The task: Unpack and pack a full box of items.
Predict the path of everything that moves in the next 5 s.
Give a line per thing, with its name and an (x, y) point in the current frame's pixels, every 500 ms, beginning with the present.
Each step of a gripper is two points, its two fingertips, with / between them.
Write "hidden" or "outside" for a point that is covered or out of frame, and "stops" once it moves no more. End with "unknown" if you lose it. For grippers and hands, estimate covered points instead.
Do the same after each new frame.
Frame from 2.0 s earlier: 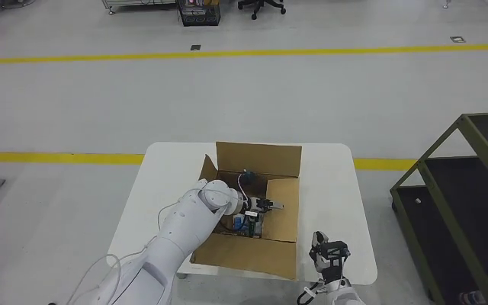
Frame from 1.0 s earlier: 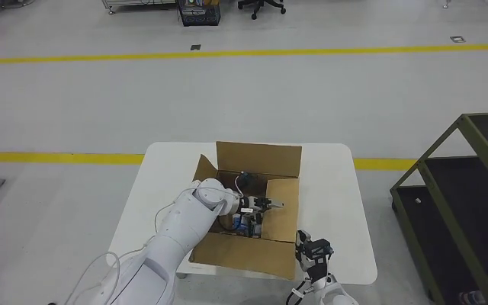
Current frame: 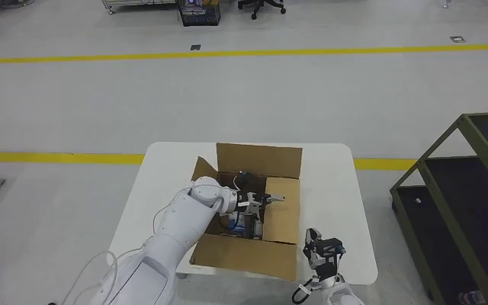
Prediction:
robot's left gripper: (264, 218)/(284, 196) (285, 205)/(304, 184) (311, 222)/(340, 211) (304, 201)/(335, 196) (267, 149)/(299, 150) (213, 142)/(251, 148) (178, 146)/(220, 150) (178, 146)/(220, 150) (175, 153)/(216, 158) (170, 171)/(209, 173) (178, 166)/(217, 169)
robot's right gripper: (306, 228)/(307, 228) (343, 230)/(343, 230) (396, 240)/(396, 240) (394, 234)/(394, 234) (379, 215)/(379, 215) (336, 197)/(336, 196) (295, 190)/(295, 190) (309, 209)/(310, 209) (315, 195)/(315, 195) (314, 198)/(314, 198) (315, 200)/(315, 199)

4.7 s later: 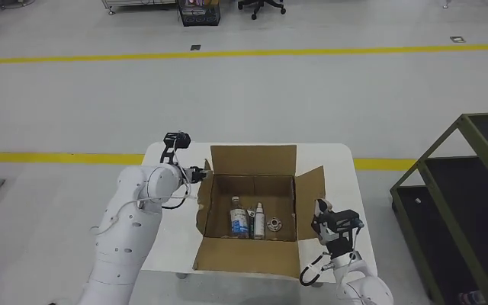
cardboard box: (255, 210) (258, 211) (262, 213) (266, 215) (267, 216) (269, 216) (270, 217) (272, 218) (273, 218) stops
clear water bottle with blue label: (239, 218) (240, 219) (242, 220) (243, 221) (244, 222) (245, 222) (246, 223) (248, 223) stops
small white spray bottle: (259, 222) (262, 223) (265, 224) (268, 226) (269, 226) (270, 227) (271, 227) (272, 228) stops
green-handled adjustable wrench: (252, 225) (254, 226) (257, 227) (260, 228) (261, 229) (262, 229) (263, 230) (264, 230) stops
round metal flange: (274, 224) (277, 226) (280, 227) (283, 229) (284, 229) (285, 230) (286, 230) (287, 231) stops
robot's left gripper: (175, 170)/(214, 173) (183, 172)/(222, 179) (197, 187)/(223, 194) (221, 195)/(221, 195) (229, 199)/(235, 200) (197, 174)/(234, 186) (190, 173)/(227, 186) stops
robot's right gripper: (314, 199)/(314, 199) (314, 200)/(315, 200) (317, 197)/(317, 197) (322, 196)/(322, 196) (324, 201)/(324, 201) stops

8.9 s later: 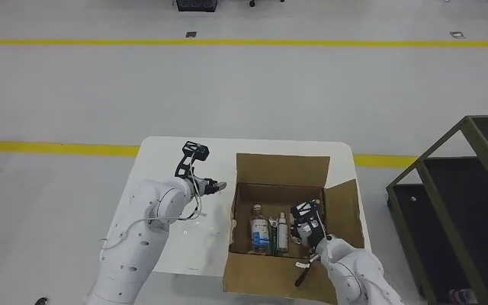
clear water bottle with blue label: (259, 230) (259, 230) (259, 230) (259, 230) (259, 230) (258, 230) (256, 230) (257, 231) (258, 232) (264, 225) (281, 214)
robot's left gripper: (190, 173)/(227, 186) (190, 173)/(227, 186) (190, 173)/(227, 186) (190, 173)/(227, 186) (163, 163)/(205, 166) stops
robot's right gripper: (289, 214)/(290, 214) (290, 212)/(291, 212) (279, 215)/(279, 215) (278, 215)/(279, 215) (272, 223)/(275, 223) (257, 226)/(274, 224) (251, 230)/(272, 229) (243, 233)/(274, 231) (248, 230)/(266, 230) (253, 218)/(270, 218) (270, 209)/(289, 206)

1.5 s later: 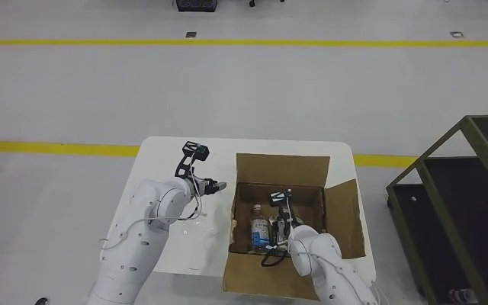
clear water bottle with blue label: (259, 230) (259, 230) (258, 230) (256, 230) (257, 231) (258, 232) (264, 225) (281, 214) (298, 215) (376, 221) (390, 249)
robot's left gripper: (190, 173)/(227, 186) (163, 163)/(205, 166) stops
robot's right gripper: (278, 215)/(279, 215) (272, 223)/(275, 223) (257, 226)/(274, 224) (251, 230)/(272, 229) (243, 233)/(274, 231) (248, 230)/(266, 230) (253, 218)/(270, 218) (270, 209)/(289, 206) (280, 195)/(300, 193) (374, 186)/(398, 189) (380, 252)/(403, 255)

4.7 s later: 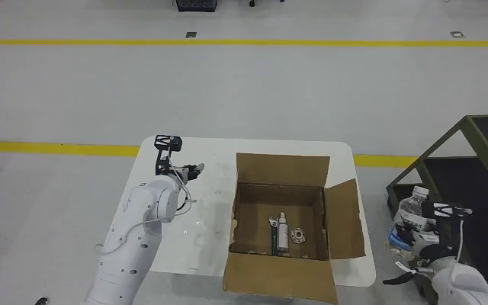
clear water bottle with blue label: (407, 223) (379, 266) (354, 261) (349, 261) (344, 261) hidden hidden hidden hidden (345, 263) (345, 263)
robot's right gripper: (392, 214)/(418, 218) (366, 258)/(387, 261) (344, 254)/(363, 255) (337, 253)/(357, 253) (327, 254)/(366, 255) (354, 229)/(399, 236) (381, 196)/(386, 196) (307, 206)/(308, 206) (289, 215)/(289, 215) (283, 219)/(285, 219) (277, 222)/(295, 221)

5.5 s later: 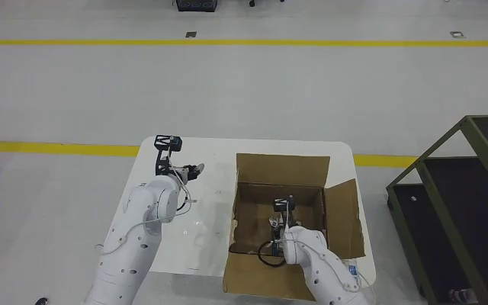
small white spray bottle: (283, 233) hidden hidden (279, 231) (279, 231) (279, 229) (277, 218) (281, 205) (301, 185) (328, 187) (352, 226)
robot's right gripper: (272, 230)/(300, 228) (269, 233)/(293, 230) (267, 229)/(292, 227) (273, 228)/(289, 226) (271, 230)/(289, 228) (271, 231)/(287, 229) (271, 226)/(281, 225) (275, 194)/(286, 193) (283, 193)/(294, 192) (361, 163)/(372, 164) (391, 222)/(404, 223)

